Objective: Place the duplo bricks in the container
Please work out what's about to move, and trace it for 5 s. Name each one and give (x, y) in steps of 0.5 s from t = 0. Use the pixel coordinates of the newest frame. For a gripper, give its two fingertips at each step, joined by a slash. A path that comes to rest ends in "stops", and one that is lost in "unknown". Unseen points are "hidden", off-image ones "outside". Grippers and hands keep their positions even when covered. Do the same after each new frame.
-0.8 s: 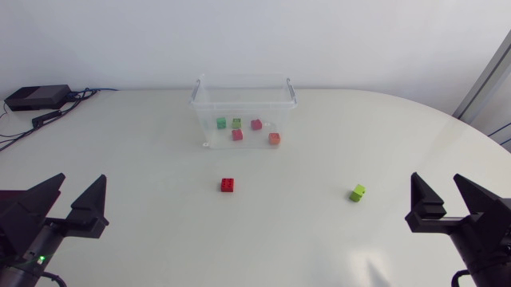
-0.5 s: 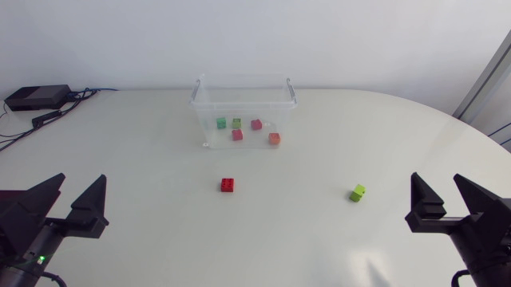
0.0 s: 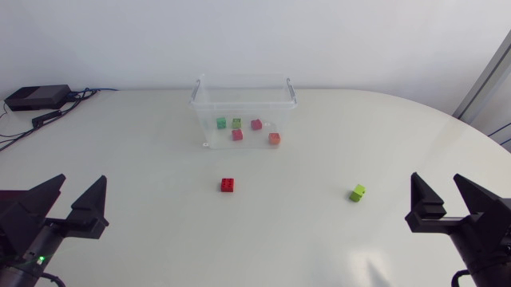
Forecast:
red duplo brick: (228, 185) (228, 185) (228, 185) (228, 185) (228, 185) (228, 185) (228, 185) (228, 185) (227, 189) (225, 176) (220, 127)
robot's left gripper: (68, 178)/(112, 181) (50, 152)/(96, 154) (97, 144)/(130, 145) (146, 138)/(170, 153) (194, 158)/(204, 182) (214, 175)/(214, 200) (227, 177)/(224, 200) (228, 180)/(224, 200) (227, 192)/(224, 201) (224, 185)/(222, 194) (217, 126)/(217, 135)
robot's right gripper: (406, 177)/(450, 179) (412, 170)/(458, 172) (398, 161)/(440, 162) (396, 158)/(432, 164) (382, 166)/(409, 178) (371, 175)/(392, 170) (360, 193)/(376, 178) (353, 203)/(367, 186) (349, 206)/(361, 188) (349, 204)/(354, 195) (349, 199)/(353, 191)

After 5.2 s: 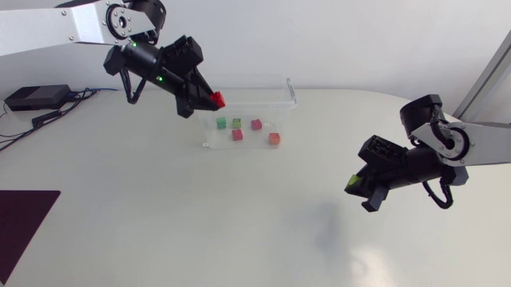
red duplo brick: (217, 100) (216, 75) (223, 124) stops
lime green duplo brick: (354, 183) (339, 159) (322, 112) (298, 92) hidden hidden (264, 129) stops
orange duplo brick: (274, 139) (274, 139) (274, 139) (274, 139) (274, 139) (274, 139) (253, 140) stops
robot's left gripper: (216, 102)/(218, 111) (214, 77)/(219, 85) (204, 77)/(221, 92) (184, 71)/(206, 91) (146, 75)/(172, 96) (113, 84)/(145, 107) (79, 91)/(119, 113) (66, 110)/(111, 131) (66, 133)/(112, 149) (61, 146)/(109, 157) (59, 158)/(107, 167)
robot's right gripper: (345, 194)/(350, 186) (330, 174)/(336, 164) (311, 128)/(318, 119) (290, 106)/(297, 98) (275, 85)/(283, 79) (266, 90)/(276, 82) (268, 85)/(291, 69) (329, 72)/(363, 56) (377, 101)/(421, 86) (420, 121)/(473, 111) (427, 147)/(482, 141)

